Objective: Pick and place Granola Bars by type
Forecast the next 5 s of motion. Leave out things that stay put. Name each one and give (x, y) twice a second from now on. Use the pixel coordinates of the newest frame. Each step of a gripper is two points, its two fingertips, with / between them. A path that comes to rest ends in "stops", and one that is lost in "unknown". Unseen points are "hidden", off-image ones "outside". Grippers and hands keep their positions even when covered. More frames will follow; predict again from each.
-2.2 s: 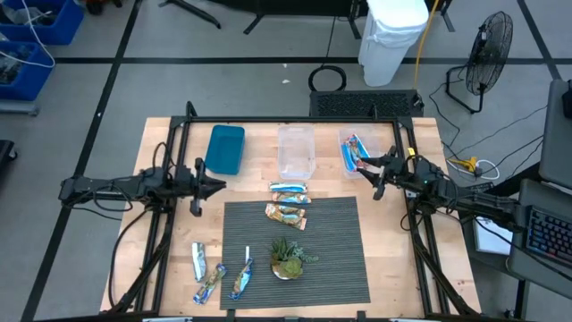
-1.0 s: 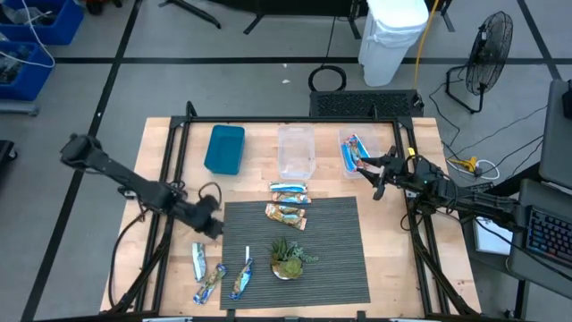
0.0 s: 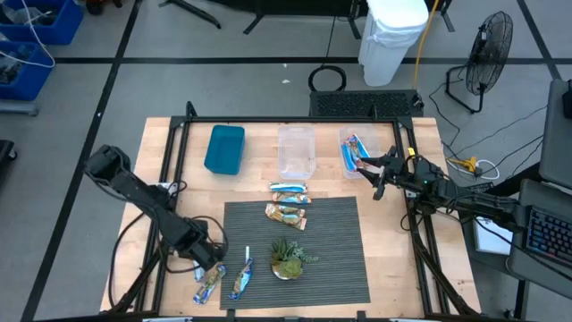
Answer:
silver and blue granola bar: (198, 261) (198, 261) (198, 261) hidden hidden hidden hidden hidden hidden (228, 175) (225, 164)
robot's left gripper: (194, 255)/(202, 257) (188, 256)/(197, 257) (188, 251)/(197, 251) (189, 249)/(197, 250) (199, 243)/(201, 243) (212, 238)/(213, 238) (240, 216)/(241, 217) (255, 195)/(255, 195) (239, 179)/(240, 180) (230, 165)/(230, 166) (219, 137)/(220, 137)

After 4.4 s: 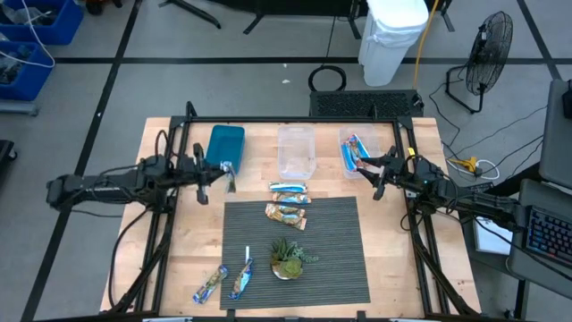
silver and blue granola bar: (229, 177) (226, 167) (222, 156) (219, 148) stops
robot's left gripper: (230, 168)/(230, 169) (224, 144)/(224, 145) (212, 128)/(212, 128) (220, 141)/(221, 141) (216, 142)/(216, 142) (214, 141)/(218, 143) (237, 155)/(239, 157) (241, 217)/(240, 221) (236, 248)/(237, 252) (248, 266)/(249, 270) (251, 263)/(252, 267)

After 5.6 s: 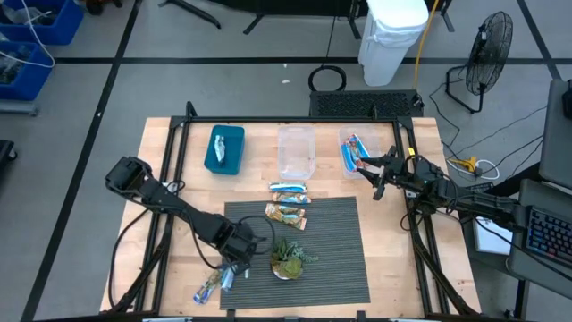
light blue granola bar: (231, 273) (228, 276) (229, 275) (228, 275) (229, 274) (230, 272) (231, 261) (234, 218) (235, 180) (229, 164) (222, 148)
robot's left gripper: (234, 251)/(236, 255) (229, 256)/(232, 260) (227, 251)/(232, 257) (222, 256)/(229, 262) (227, 258)/(234, 264) (229, 257)/(234, 262) (238, 249)/(238, 250) (251, 207)/(251, 208) (231, 161)/(232, 161) (222, 144)/(222, 144) (213, 123)/(213, 123)

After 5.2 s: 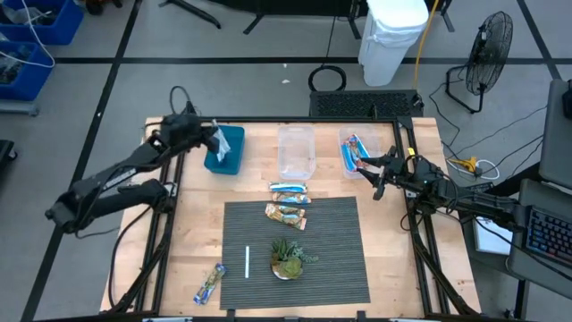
light blue granola bar: (220, 141) (225, 150) (230, 153) stops
blue and yellow granola bar: (209, 284) (209, 284) (209, 284) (209, 284) (209, 284) (209, 284) (209, 284) (209, 284) (209, 284) hidden (212, 226)
thin white stick: (248, 262) (248, 262) (248, 262) (248, 262) (248, 262) (248, 262) (248, 262) (248, 262) (248, 261) (252, 254) (253, 251)
blue and orange granola bar: (291, 198) (291, 198) (291, 198) (291, 198) (291, 198) (291, 198) (291, 198) (291, 198) (293, 198) (301, 197) (304, 197)
tan granola bar: (286, 210) (286, 210) (286, 210) (286, 210) (286, 210) (286, 210) (286, 210) (286, 210) (288, 210) (295, 208) (299, 207)
tan granola bar: (286, 218) (286, 218) (286, 218) (286, 218) (286, 218) (286, 218) (286, 218) (286, 218) (287, 218) (295, 216) (298, 215)
robot's left gripper: (217, 127)/(217, 127) (225, 138)/(225, 139) (231, 145)/(232, 146) (237, 145)/(240, 148) (245, 200)/(243, 204) (224, 267)/(224, 268) (219, 279)/(219, 279) (218, 287)/(218, 287) (212, 280)/(212, 280) (219, 258)/(219, 258) (215, 235)/(215, 235)

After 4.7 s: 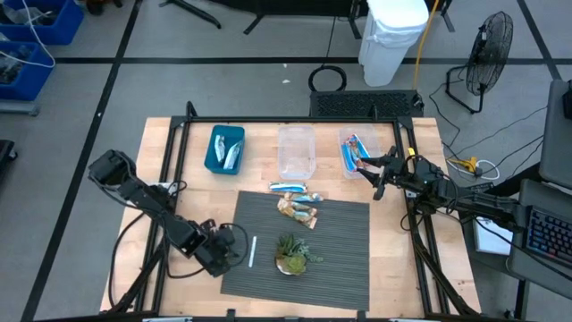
robot's left gripper: (223, 247)/(223, 247) (213, 225)/(213, 225) (218, 212)/(218, 212) (202, 218)/(203, 219) (178, 219)/(190, 224) (189, 214)/(200, 219) (192, 219)/(202, 224) (198, 221)/(207, 225) (203, 219)/(212, 223) (206, 221)/(215, 225) (207, 222)/(215, 226)

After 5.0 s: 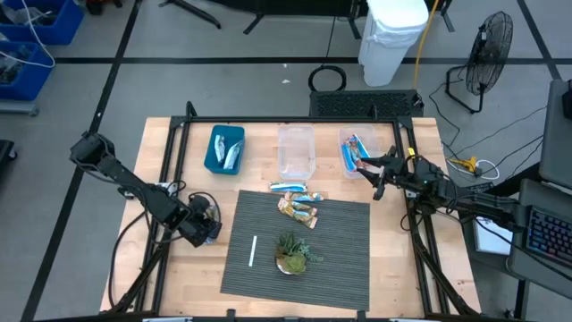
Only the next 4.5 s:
blue and yellow granola bar: (209, 224) (215, 212) (222, 200) (222, 177) (219, 152) (218, 146) (219, 150) stops
robot's left gripper: (207, 222)/(215, 226) (213, 223)/(213, 223) (224, 210)/(224, 210) (225, 175)/(225, 175) (220, 151)/(220, 152) (218, 143)/(218, 143) (219, 150)/(220, 150) (218, 151)/(222, 153) (223, 152)/(228, 155) (241, 162)/(243, 168)

